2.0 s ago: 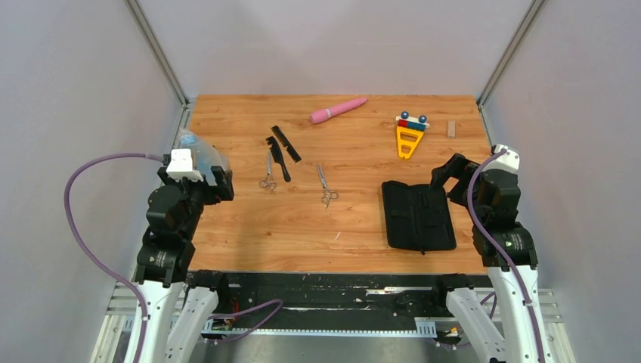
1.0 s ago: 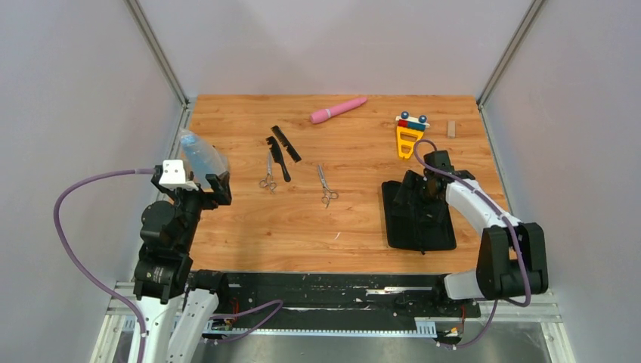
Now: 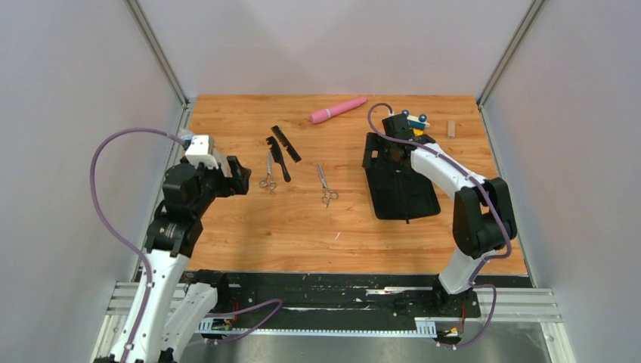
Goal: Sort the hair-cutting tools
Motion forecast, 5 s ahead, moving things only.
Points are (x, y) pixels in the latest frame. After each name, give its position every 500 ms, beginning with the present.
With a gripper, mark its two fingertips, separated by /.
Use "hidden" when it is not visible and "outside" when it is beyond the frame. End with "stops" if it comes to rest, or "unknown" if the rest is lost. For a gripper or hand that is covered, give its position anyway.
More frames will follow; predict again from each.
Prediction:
silver scissors: (325, 188) (325, 188) (325, 188) (333, 198) (341, 209) (336, 205) (331, 204) (332, 197) (334, 184) (340, 183) (356, 180)
robot's left gripper: (221, 170)/(250, 170) (234, 176)/(261, 175) (226, 176)/(255, 175) (229, 176)/(256, 175) (264, 189)/(285, 182) (296, 189)/(313, 180) (320, 186)/(325, 183) (326, 175)/(326, 175) (327, 160)/(327, 160) (335, 158)/(335, 158) (338, 161)/(339, 156)
robot's right gripper: (365, 166)/(393, 170) (321, 168)/(346, 166) (319, 184)/(332, 181) (318, 186)/(322, 184) (338, 208)/(341, 206) (329, 202)/(333, 200) (324, 201)/(327, 199) (327, 203)/(346, 196) (345, 203)/(357, 202) (346, 191)/(351, 192) (354, 189)/(355, 190)

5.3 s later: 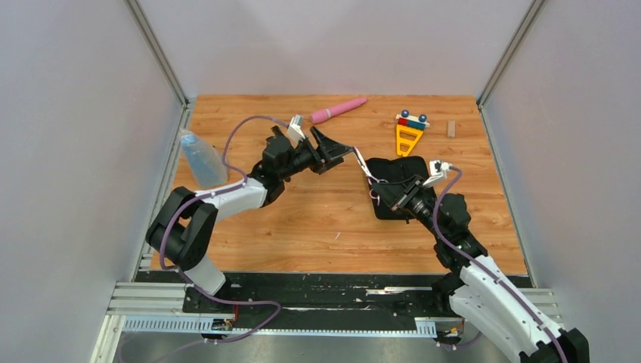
black zip tool case: (401, 189) (401, 189) (401, 189) (393, 190) (360, 198) (340, 207) (333, 209) (333, 209) (331, 209) stops
silver scissors: (369, 176) (393, 179) (407, 181) (401, 185) (381, 198) (376, 210) (366, 222) (366, 222) (361, 219) (355, 216) (359, 221)
robot's left gripper: (343, 158)/(352, 148) (345, 165)/(364, 161) (358, 174)/(375, 171) (367, 173)/(368, 173) (325, 184)/(325, 184) (297, 200)/(297, 200) (295, 204)/(295, 204) (296, 204)/(296, 204) (296, 206)/(296, 206) (291, 209)/(291, 209) (290, 210)/(290, 210)
robot's right gripper: (374, 183)/(375, 184) (405, 187)/(406, 188) (408, 190)/(409, 191) (403, 192)/(405, 193) (384, 206)/(386, 206) (380, 217)/(381, 218) (374, 226)/(375, 227) (373, 227)/(374, 228) (369, 224)/(370, 225) (362, 216)/(368, 222) (370, 213)/(386, 222)

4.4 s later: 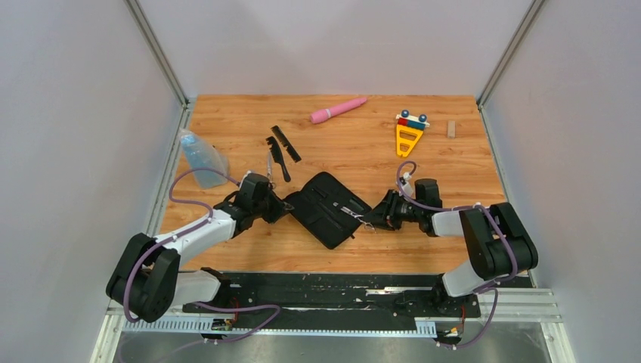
silver scissors: (355, 216) (358, 220) (360, 222) (360, 222) (355, 221) (350, 218) (347, 214) (346, 215) (344, 215) stops
robot's right gripper: (362, 216)/(366, 220) (369, 212)/(384, 221) (355, 216)/(370, 214) (353, 221)/(362, 216) (353, 221)/(356, 219) (347, 216)/(350, 213) (343, 214)/(345, 211) (341, 215)/(348, 209) (352, 229)/(358, 224) (354, 230)/(358, 228) (345, 224)/(348, 222)

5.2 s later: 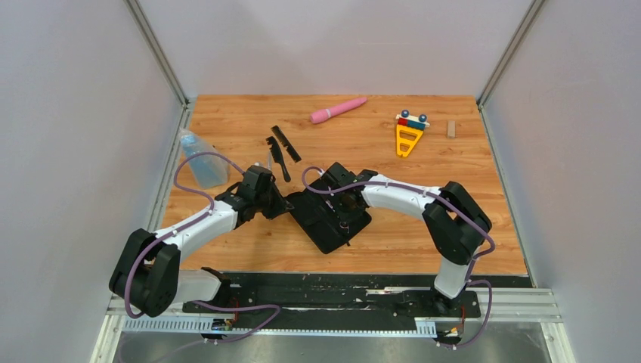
black zip tool case: (329, 214) (326, 216) (325, 216) (325, 216) (325, 216) (325, 216) (325, 216) (350, 208) (365, 203) (364, 203) (362, 208)
silver scissors: (339, 215) (339, 215) (339, 215) (339, 215) hidden hidden hidden hidden hidden (376, 197) (376, 199)
robot's left gripper: (291, 208)/(291, 208) (272, 213)/(289, 204) (260, 175)/(282, 172) (262, 170)/(275, 168) (267, 171)/(272, 171) (266, 177)/(266, 177) (258, 166)/(258, 166) (255, 165)/(255, 165) (270, 168)/(270, 168) (268, 168)/(268, 168) (263, 172)/(263, 172)
robot's right gripper: (344, 223)/(347, 221) (338, 213)/(353, 206) (349, 214)/(373, 206) (352, 214)/(376, 207) (351, 215)/(375, 208) (330, 217)/(353, 208) (303, 240)/(323, 224) (344, 246)/(369, 233) (359, 227)/(388, 221) (334, 188)/(362, 186) (312, 200)/(337, 197)

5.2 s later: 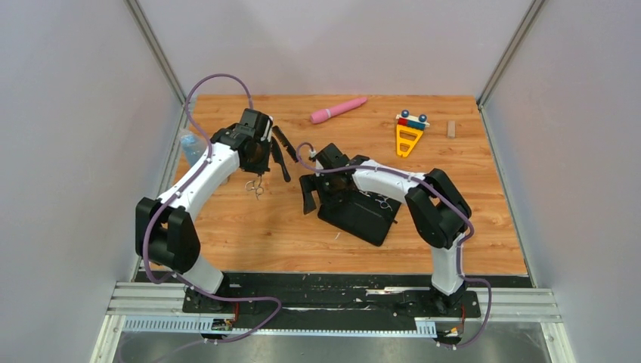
silver scissors: (377, 200) hidden (356, 202) stops
silver scissors: (257, 180) (258, 180) (275, 189) (294, 200) (303, 205) (306, 205) (308, 204) (314, 202) (321, 202) stops
robot's left gripper: (262, 172)/(262, 172) (264, 173)/(264, 173) (283, 184)/(283, 184) (302, 197)/(302, 197) (309, 203)/(309, 203) (308, 207)/(308, 207) (312, 205)/(312, 205) (319, 204)/(319, 204) (325, 203)/(325, 203) (330, 202)/(330, 202) (330, 197)/(333, 203)
robot's right gripper: (306, 212)/(328, 207) (316, 256)/(333, 244) (347, 198)/(369, 194) (377, 179)/(393, 183) (377, 185)/(385, 187) (375, 189)/(376, 189) stops

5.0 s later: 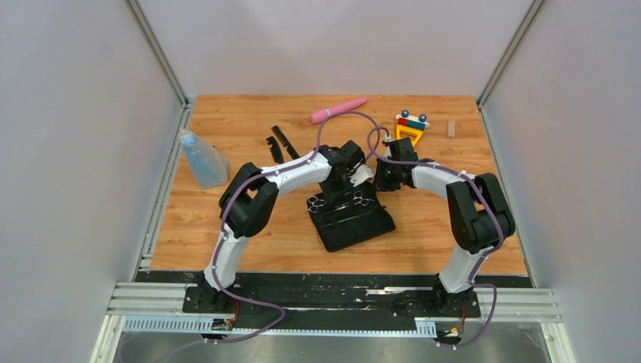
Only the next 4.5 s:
robot's left gripper: (329, 197)/(333, 204) (318, 198)/(324, 208) (316, 204)/(321, 210) (318, 209)/(319, 209) (322, 205)/(322, 205) (326, 203)/(327, 205) (329, 204)/(330, 206) (328, 200)/(332, 209) (329, 195)/(337, 204) (316, 200)/(326, 208)

